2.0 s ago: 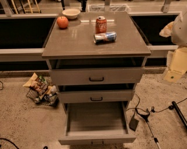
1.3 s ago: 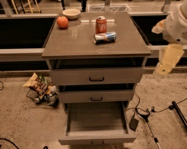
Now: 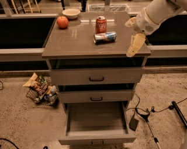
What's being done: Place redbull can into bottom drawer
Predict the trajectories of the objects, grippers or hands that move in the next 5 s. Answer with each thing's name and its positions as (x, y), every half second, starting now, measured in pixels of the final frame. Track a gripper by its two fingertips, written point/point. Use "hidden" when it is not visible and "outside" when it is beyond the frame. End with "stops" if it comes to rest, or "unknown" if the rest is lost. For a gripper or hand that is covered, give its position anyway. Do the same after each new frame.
robot gripper: (128, 56)/(126, 25) (123, 51)/(123, 21) (118, 48)/(120, 20) (113, 46)/(118, 20) (109, 46)/(115, 22) (106, 47)/(113, 23) (103, 46)/(109, 27) (103, 42)/(106, 32) (105, 40)/(106, 31) (105, 41)/(106, 32) (105, 42)/(105, 33)

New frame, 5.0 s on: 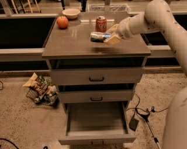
redbull can: (102, 38) (99, 34) (93, 45) (88, 57) (87, 65) (87, 79) (88, 96) (89, 99) (93, 107) (97, 112) (99, 114)
robot gripper: (105, 42)/(105, 33) (101, 41)/(104, 30) (95, 52)/(98, 41) (90, 63)/(93, 53) (89, 71)/(92, 61) (88, 85)/(92, 76) (89, 102)/(93, 94) (90, 105)/(94, 97) (93, 112)/(98, 106) (98, 118)/(102, 113) (100, 119)/(104, 115)

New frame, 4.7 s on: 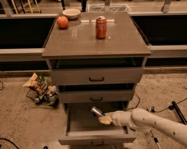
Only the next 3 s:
redbull can: (98, 113) (100, 114) (104, 115) (107, 116) (110, 116) (111, 116) (112, 116)
robot gripper: (99, 119)/(103, 114) (100, 120)/(104, 115) (104, 120)/(108, 116) (108, 120)/(111, 116) (110, 120)/(114, 116) stops

